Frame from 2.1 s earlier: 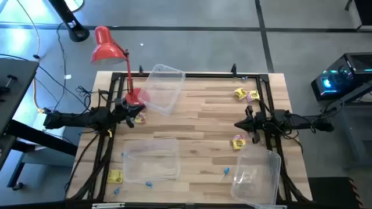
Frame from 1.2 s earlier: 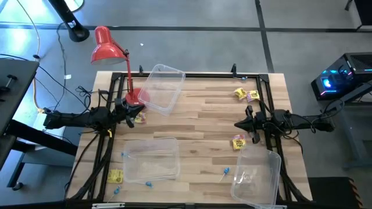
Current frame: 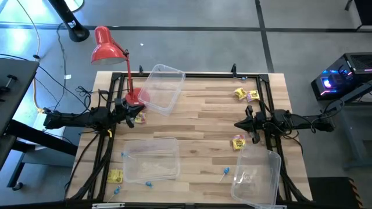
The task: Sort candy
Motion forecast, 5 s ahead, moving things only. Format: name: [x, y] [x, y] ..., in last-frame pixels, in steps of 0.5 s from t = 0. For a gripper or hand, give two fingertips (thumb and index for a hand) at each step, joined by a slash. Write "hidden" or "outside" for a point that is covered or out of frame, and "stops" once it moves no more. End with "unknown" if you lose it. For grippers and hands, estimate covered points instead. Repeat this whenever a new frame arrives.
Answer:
robot's right gripper: [234, 125]/[234, 125] [234, 125]/[234, 125] [234, 125]/[234, 125] [234, 125]/[234, 125] [234, 125]/[234, 125] [234, 123]/[234, 123] [268, 94]/[268, 94] [235, 103]/[235, 103] [228, 137]/[229, 136] [237, 140]/[243, 135] [236, 140]/[242, 135]

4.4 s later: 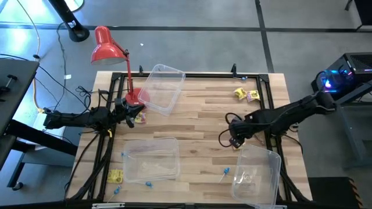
clear plastic container: [257, 176] [257, 176] [256, 175] [257, 176] [257, 176] [252, 167] [244, 152] [229, 126] [218, 112] [213, 108] [212, 107]
yellow and red candy packet: [239, 143] [234, 139] [230, 135] [232, 143] hidden hidden hidden hidden hidden hidden [208, 113]
blue lollipop: [224, 174] [224, 174] [224, 174] [224, 174] [224, 174] [219, 171] [210, 165] [202, 167] stops
robot's right gripper: [237, 140]/[242, 135] [237, 139]/[242, 134] [232, 132]/[232, 131] [223, 126]/[223, 126] [245, 158]/[245, 158] [250, 151]/[250, 151] [233, 128]/[233, 128] [218, 106]/[218, 106] [204, 94]/[204, 94] [209, 106]/[209, 106] [213, 112]/[213, 111]

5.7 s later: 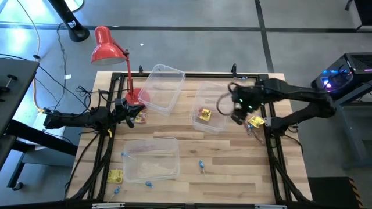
yellow candy packet: [257, 121] [257, 121] [256, 121] [255, 121] hidden [212, 117] stops
yellow candy packet: hidden [240, 93] [240, 93] [240, 93] hidden hidden [240, 93] [240, 93] [240, 93] [238, 89] [234, 83]
robot's right gripper: [237, 115]/[242, 110] [250, 121]/[257, 118] [253, 120]/[259, 117] [251, 116]/[251, 116] [238, 89]/[238, 89] [214, 99]/[215, 99] [222, 94]/[228, 89] [245, 81]/[252, 80] [245, 93]/[251, 94] [239, 92]/[244, 93] [242, 94]/[243, 94]

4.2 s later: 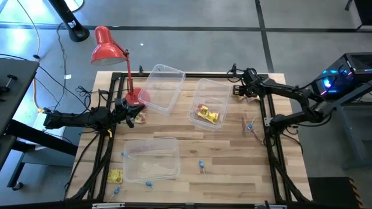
yellow candy packet: [240, 93] [236, 87] [232, 80] [220, 93] [214, 111] [213, 107] stops
yellow and purple candy packet: [253, 96] [253, 96] [253, 96] hidden hidden [253, 96] hidden hidden hidden [230, 86] [215, 99]
robot's right gripper: [241, 92]/[247, 93] [239, 94]/[244, 94] [245, 85]/[245, 85] [219, 95]/[219, 95] [215, 100]/[218, 97] [254, 76]/[262, 77] [251, 94]/[258, 95] [246, 102]/[249, 102] [246, 94]/[246, 94] [224, 94]/[224, 94] [211, 108]/[212, 107]

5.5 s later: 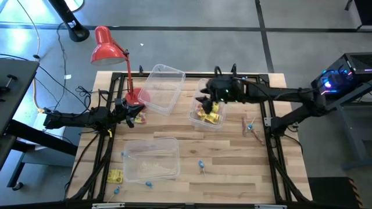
clear plastic container: [209, 104] [218, 101] [226, 98] [231, 96] [231, 96] [231, 96] [231, 96] [226, 98] [220, 98] stops
yellow and red candy packet: [202, 111] [209, 109] [216, 107] [221, 106] [221, 106] [221, 106] [221, 106] [217, 107] [212, 108] stops
yellow candy packet: [212, 117] [220, 114] [227, 110] [231, 108] hidden [231, 108] [231, 108] [228, 109] [223, 109] stops
yellow candy packet: [213, 106] [220, 103] [226, 99] hidden [230, 97] [230, 97] [230, 97] [225, 98] [218, 98] stops
yellow and purple candy packet: [201, 113] [209, 111] [217, 109] [222, 108] hidden [222, 108] [222, 108] [220, 110] [216, 112] stops
robot's right gripper: [195, 99]/[199, 92] [181, 111]/[182, 110] [200, 109]/[200, 109] [203, 103]/[203, 103] [224, 131]/[224, 131] [247, 81]/[247, 81] [252, 78]/[252, 78] [242, 85]/[242, 85] [242, 75]/[242, 75] [238, 74]/[238, 74] [238, 77]/[243, 78]

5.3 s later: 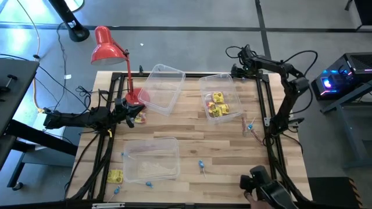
blue lollipop: [240, 80] [239, 80] [238, 81] [238, 81] [235, 81] [230, 69] [206, 63] [178, 82] [174, 90] [170, 98] [168, 102]
human hand: [246, 194]/[259, 192] [248, 196]/[259, 193] [248, 196]/[259, 193] [245, 198]/[256, 195] [248, 201]/[258, 197] [252, 203]/[262, 199] outside outside outside outside outside
robot's right gripper: [240, 77]/[247, 78] [240, 81]/[245, 82] [241, 77]/[245, 78] [238, 82]/[242, 83] [239, 83]/[240, 83] [242, 71]/[244, 71] [205, 64]/[205, 64] [175, 83]/[175, 83] [167, 82]/[170, 79] [200, 109]/[204, 102] [230, 108]/[239, 105]

